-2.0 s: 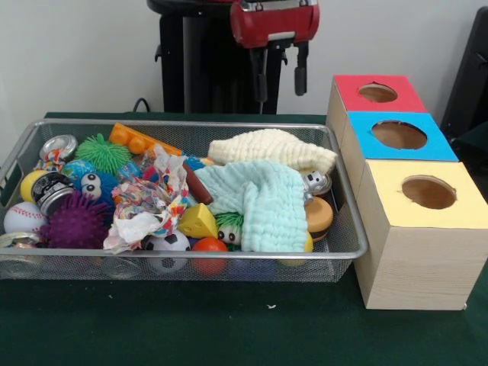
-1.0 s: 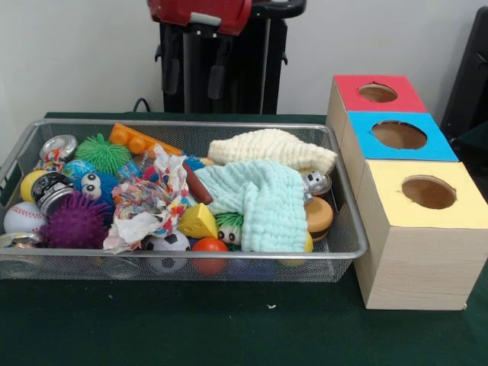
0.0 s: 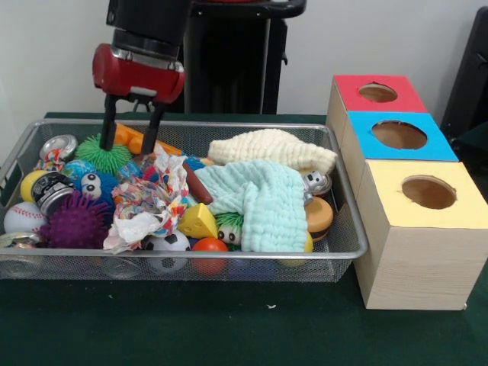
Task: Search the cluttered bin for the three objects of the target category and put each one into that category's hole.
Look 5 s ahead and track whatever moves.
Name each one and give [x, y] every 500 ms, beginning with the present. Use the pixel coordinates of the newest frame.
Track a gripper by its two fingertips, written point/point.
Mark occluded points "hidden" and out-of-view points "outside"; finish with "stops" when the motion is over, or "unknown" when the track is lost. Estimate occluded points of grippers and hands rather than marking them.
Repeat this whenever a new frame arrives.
orange toy building block: [145, 143] [145, 143] [145, 143] [145, 144] [145, 145] [146, 148] [152, 146] [157, 144] [156, 142] [152, 139] [151, 136]
gripper: [139, 150]/[110, 147] [139, 167]/[111, 167] [155, 165]/[131, 168] [156, 147]/[133, 151] [153, 154]/[129, 158] [143, 182]/[118, 184] [154, 181]/[129, 184] [160, 183]/[135, 186] [161, 185]/[137, 188] [147, 190]/[124, 193] [143, 181]/[122, 184]

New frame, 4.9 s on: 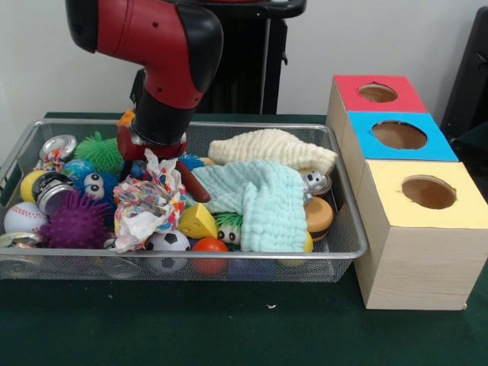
crushed clear plastic bottle: [138, 164] [132, 161] [127, 157] [121, 150] [117, 142] [121, 137] [126, 133] [140, 122] [170, 93] [198, 75] [237, 69]
orange toy building block: [151, 136] [153, 137] [154, 136] [157, 135] [160, 134] [162, 134] [150, 143] [147, 144] stops
green spiky rubber ball: [101, 154] [98, 148] [95, 145] [92, 143] [90, 141] [98, 152] [101, 155] stops
gripper: [144, 184]/[123, 187] [138, 174]/[117, 177] [124, 172]/[119, 173] [116, 170]/[116, 170] [113, 156]/[113, 156] [119, 152]/[119, 152] [124, 152]/[124, 152] [136, 138]/[136, 138] [168, 112]/[168, 112] [193, 91]/[193, 91] [234, 84]/[234, 84]

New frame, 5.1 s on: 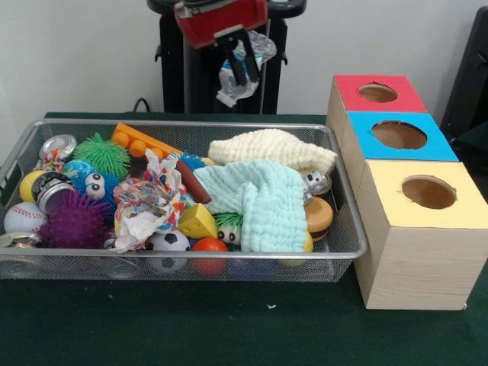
crushed clear plastic bottle: [246, 68] [323, 78] [380, 79] [397, 79] [384, 80] [384, 93] [386, 95] [408, 93] [418, 102] [398, 136] hidden
gripper: [244, 85]/[244, 85] [324, 91]/[324, 91] [393, 90]/[393, 90] [407, 87]/[407, 87] [394, 90]/[394, 90] [391, 102]/[391, 102] [391, 107]/[391, 107] [415, 104]/[415, 104] [434, 103]/[428, 106] [452, 97]/[425, 111] [453, 95]/[426, 108]

